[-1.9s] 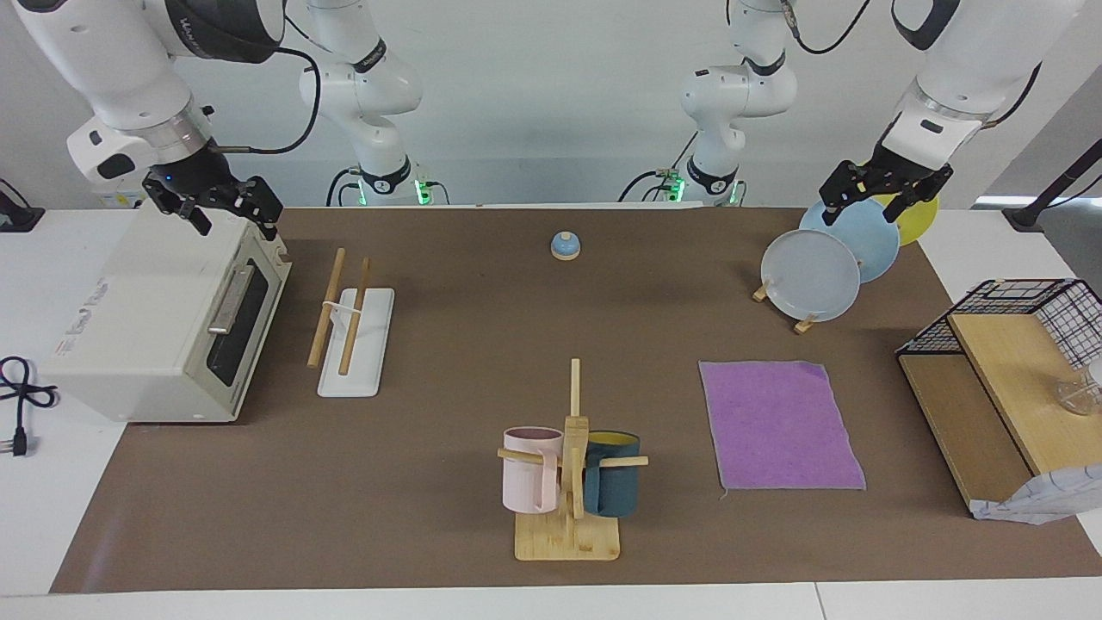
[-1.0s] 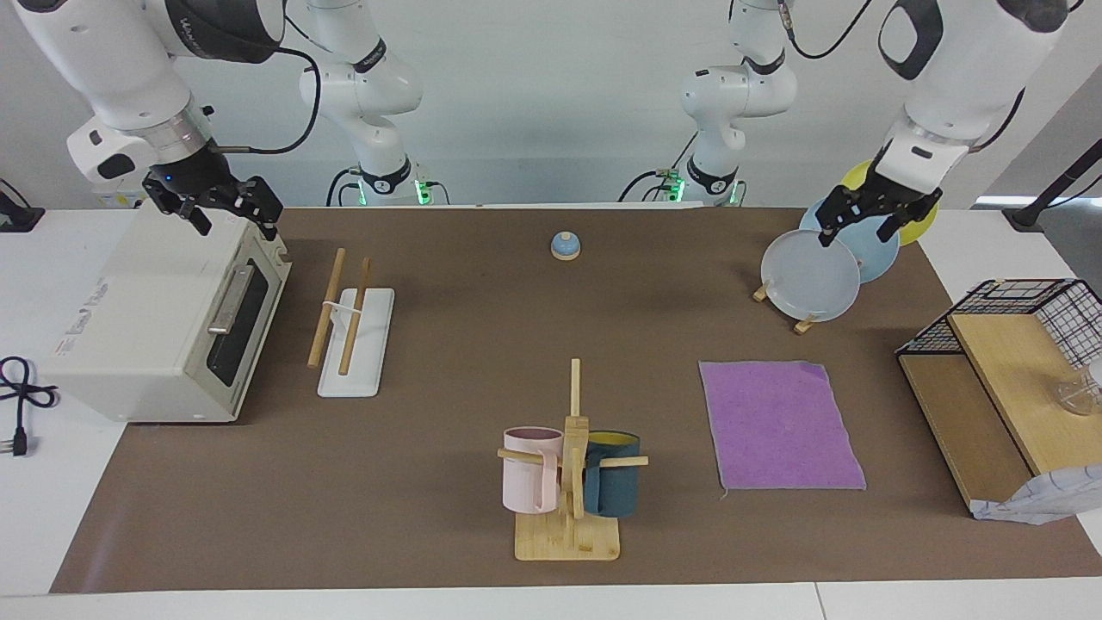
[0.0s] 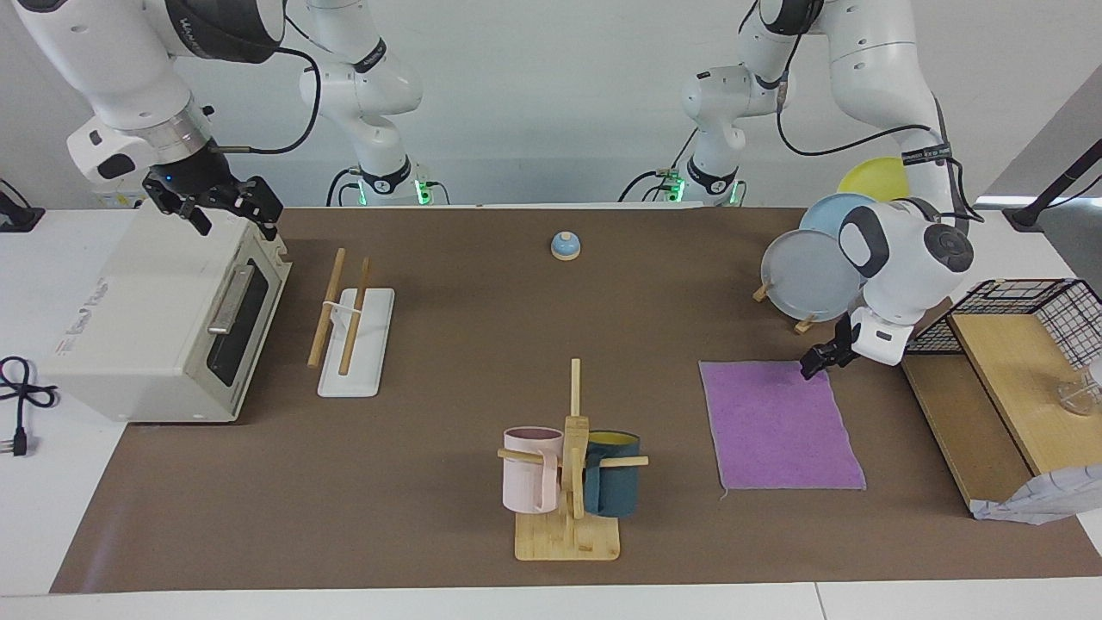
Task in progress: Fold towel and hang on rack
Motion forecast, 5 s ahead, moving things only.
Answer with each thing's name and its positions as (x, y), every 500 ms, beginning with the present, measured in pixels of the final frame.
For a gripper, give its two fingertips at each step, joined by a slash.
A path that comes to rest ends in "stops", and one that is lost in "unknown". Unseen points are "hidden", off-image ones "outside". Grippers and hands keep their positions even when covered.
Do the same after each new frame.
purple and gray towel: (780, 425) (780, 425) (780, 425) (780, 425) (767, 427) (736, 420) (727, 417) stops
robot's left gripper: (808, 377)/(840, 366) (809, 378)/(833, 367) (814, 375)/(822, 371) (818, 374)/(819, 373) (798, 366)/(799, 366) (686, 362)/(687, 362) (682, 361)/(699, 364) (710, 355)/(757, 361) (717, 370)/(758, 376) (715, 379)/(746, 383) (718, 381)/(741, 384)

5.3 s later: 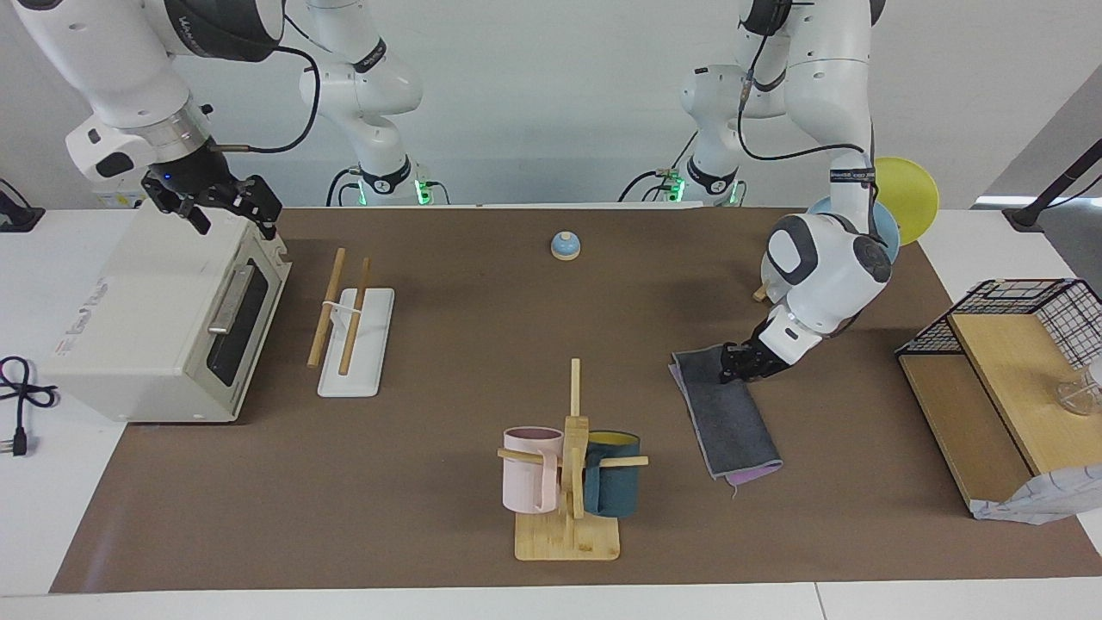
purple and gray towel: (727, 415) (727, 415) (726, 402) (670, 337) (614, 293) (584, 284) (586, 292) (588, 300) stops
robot's left gripper: (722, 383)/(739, 385) (731, 384)/(731, 384) (730, 365)/(731, 365) (675, 324)/(675, 323) (623, 276)/(623, 275) (590, 264)/(590, 263) (591, 267)/(590, 267) (596, 286)/(595, 285) stops
robot's right gripper: (208, 229)/(269, 235) (224, 233)/(282, 237) (298, 245)/(327, 261) (400, 253)/(398, 278) (499, 260)/(473, 295) (551, 267)/(528, 305) (548, 270)/(533, 308) (559, 251)/(551, 288) (564, 257)/(554, 293) (573, 270)/(562, 303) (576, 296)/(573, 309)

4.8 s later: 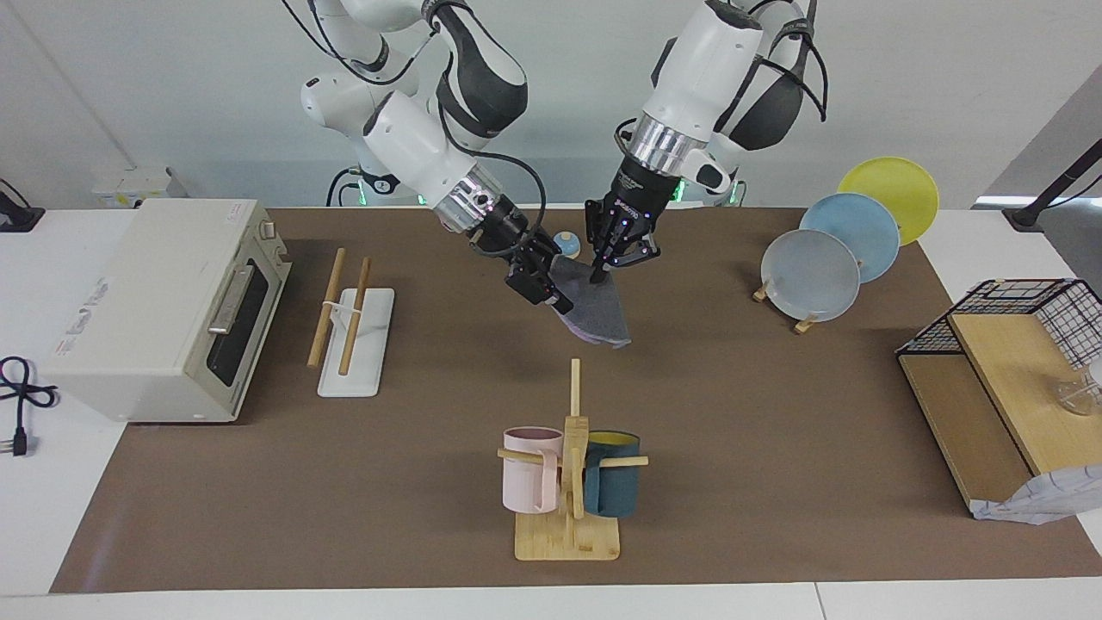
purple and gray towel: (591, 305) (585, 305) (575, 308) (522, 326) (435, 340) (372, 326) (349, 318) (338, 312) (338, 314) (340, 315) (349, 314)
robot's left gripper: (595, 282)/(594, 281) (595, 282)/(594, 281) (598, 285)/(588, 275) (616, 294)/(594, 260) (702, 318)/(701, 285) (773, 309)/(802, 287) (793, 261)/(846, 250) (788, 223)/(844, 215) stops
robot's right gripper: (573, 285)/(568, 310) (575, 303)/(575, 304) (575, 302)/(575, 303) (537, 316)/(537, 317) (433, 331)/(434, 332) (359, 313)/(360, 314) (323, 302)/(324, 303) (299, 299)/(300, 300) (288, 297)/(289, 298) (278, 292)/(294, 303) (260, 283)/(305, 306)

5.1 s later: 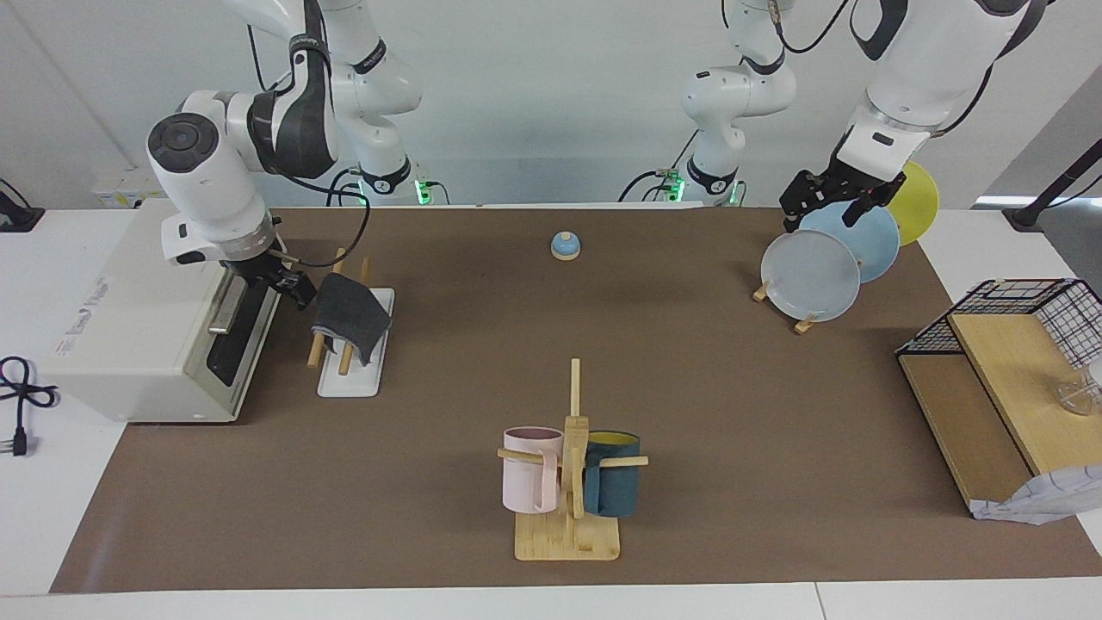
robot's left gripper: (792, 228)/(846, 223) (794, 228)/(849, 222) (798, 221)/(853, 215) (803, 204)/(858, 198) (807, 183)/(865, 178) stops
robot's right gripper: (255, 284)/(301, 305) (232, 253)/(287, 270) (202, 224)/(265, 234) stops

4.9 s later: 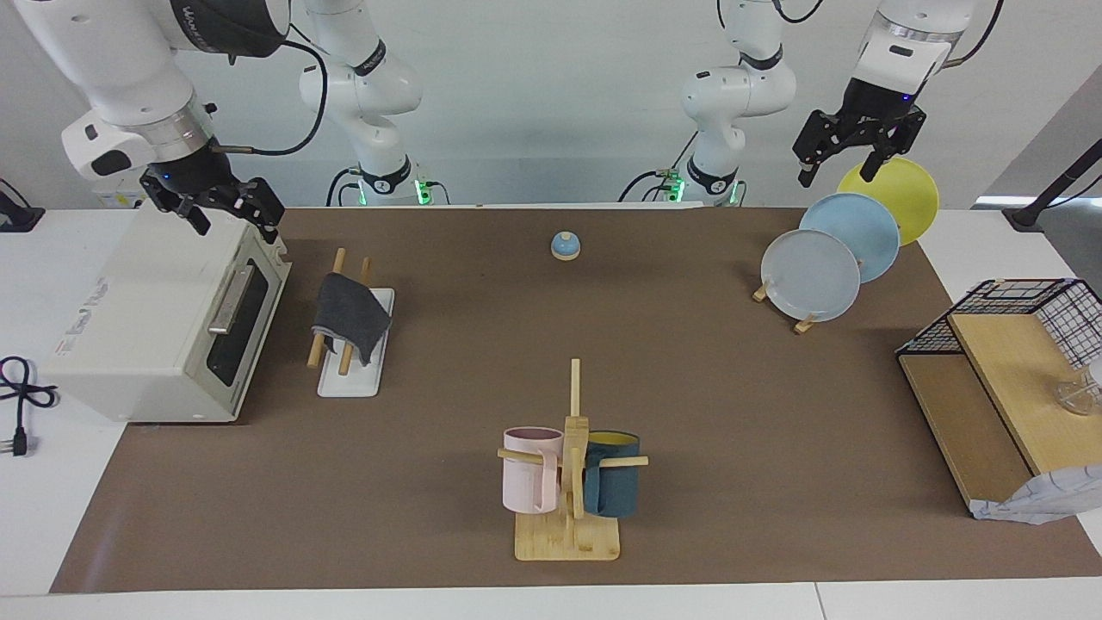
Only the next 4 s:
robot's left gripper: (807, 183)/(865, 177) (807, 183)/(865, 177) (807, 183)/(865, 177) (807, 183)/(865, 177) (807, 183)/(865, 177) (807, 183)/(865, 177) (822, 185)/(878, 178) (813, 234)/(868, 229) (815, 227)/(871, 222)

